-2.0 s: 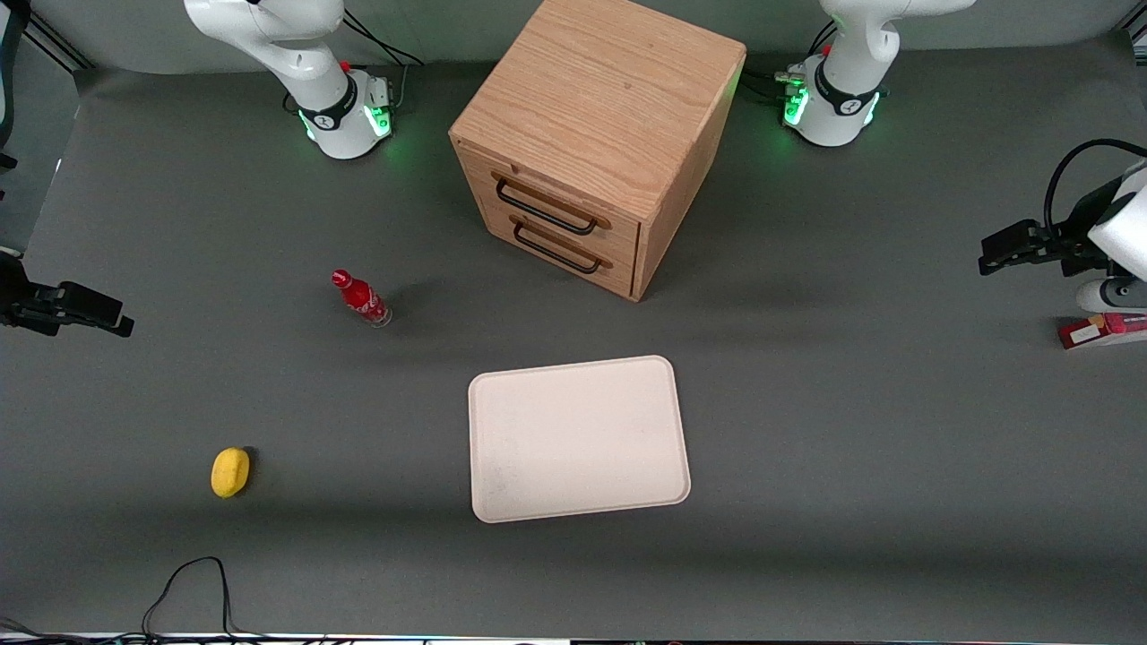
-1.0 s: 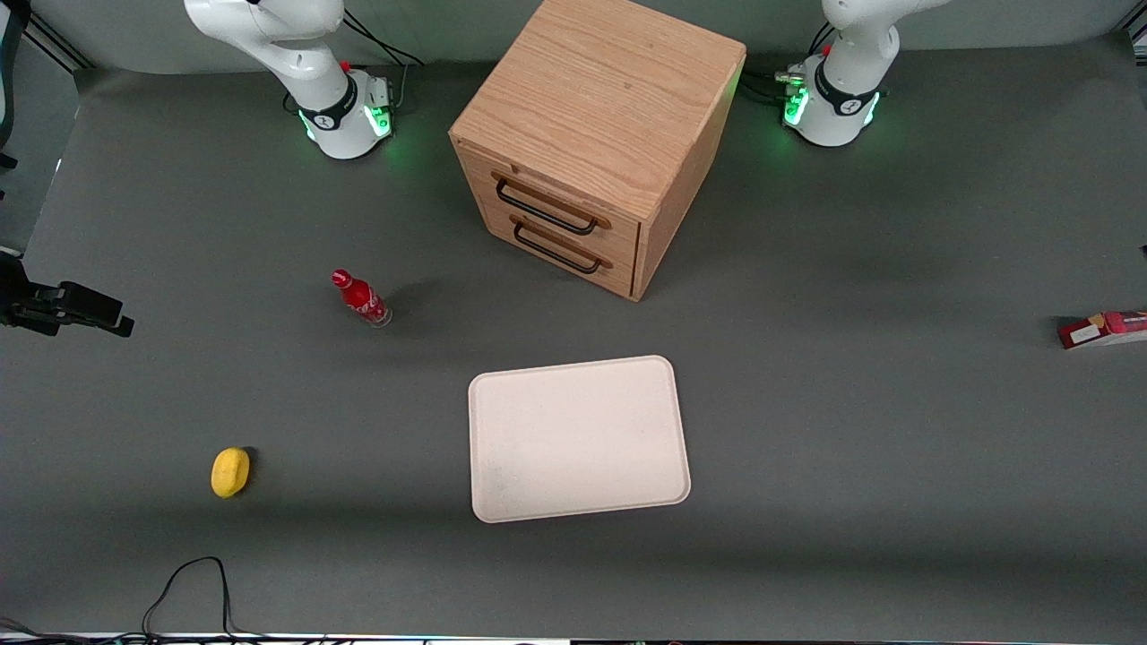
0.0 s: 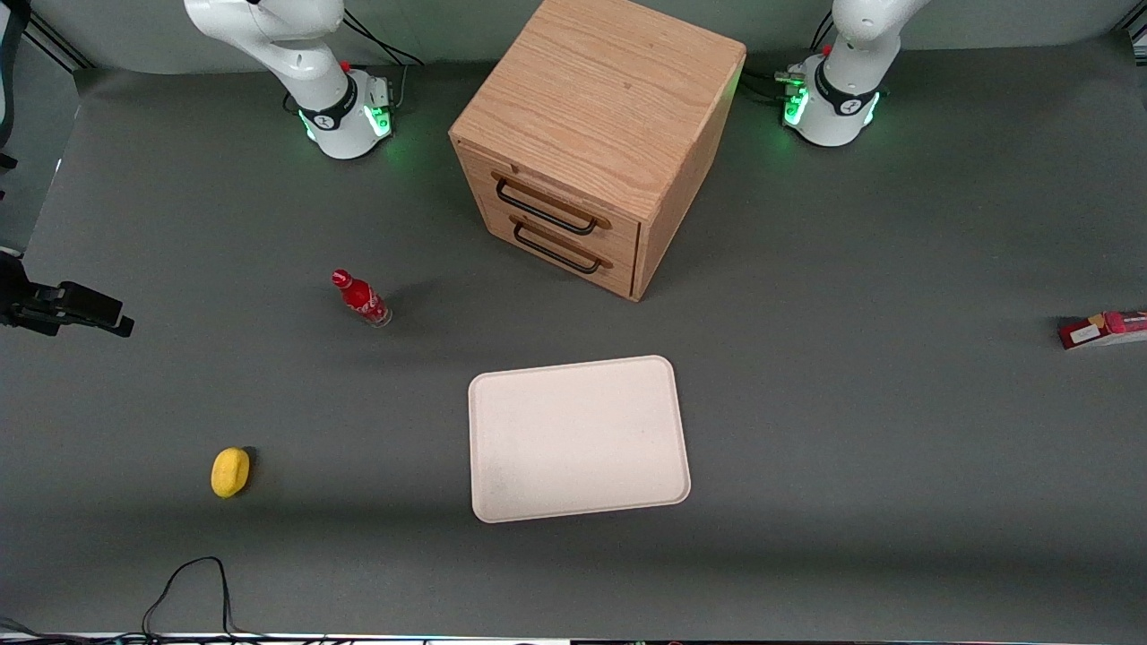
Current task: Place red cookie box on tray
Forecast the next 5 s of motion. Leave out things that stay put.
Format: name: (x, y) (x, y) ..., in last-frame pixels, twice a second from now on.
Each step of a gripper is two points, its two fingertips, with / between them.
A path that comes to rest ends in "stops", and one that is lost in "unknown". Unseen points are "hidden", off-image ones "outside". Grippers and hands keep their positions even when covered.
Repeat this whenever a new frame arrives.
red cookie box: (1124, 328) (1124, 328) (1124, 328) (1124, 328) (1124, 327) (1124, 326) (1124, 324) hidden hidden (1136, 340) (967, 353)
gripper: outside outside outside outside outside outside outside outside outside outside (972, 349)/(974, 348)

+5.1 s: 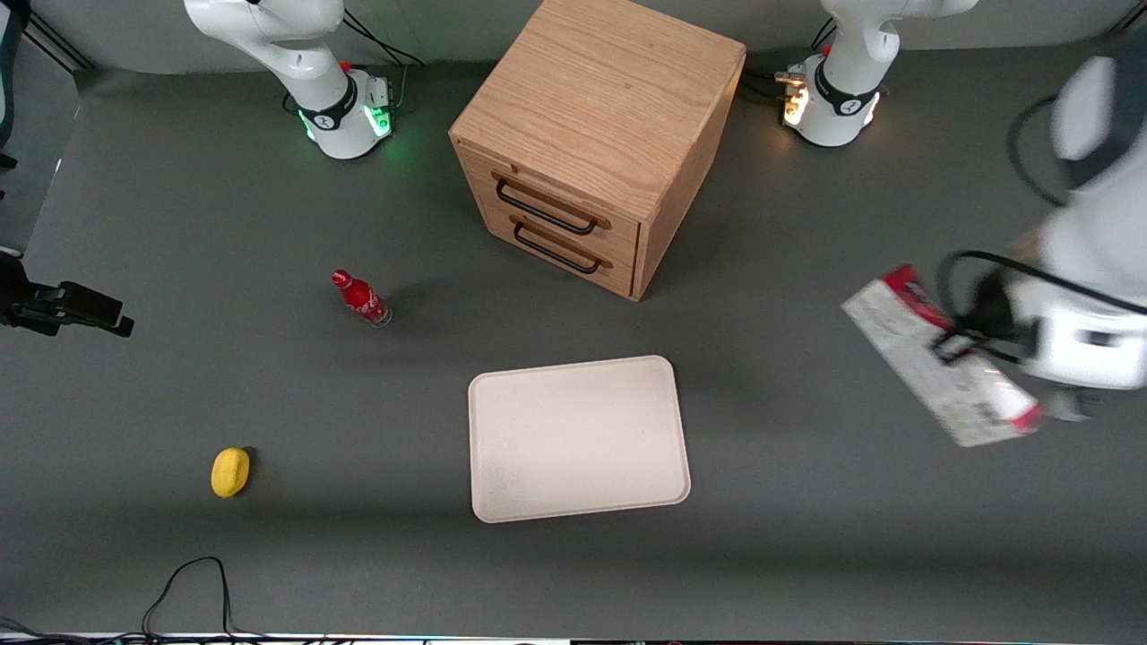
red cookie box: (943, 355) (727, 360) (680, 357) (669, 396) (663, 418) (660, 428) stops
gripper: (942, 346)/(943, 345) (707, 330)/(708, 330) (672, 326)/(674, 326) (659, 387)/(660, 387) (659, 422)/(660, 422) (654, 425)/(666, 424) (648, 398)/(703, 394) (703, 293)/(776, 286) (893, 275)/(971, 269) (940, 290)/(1014, 284) (977, 294)/(1051, 285)

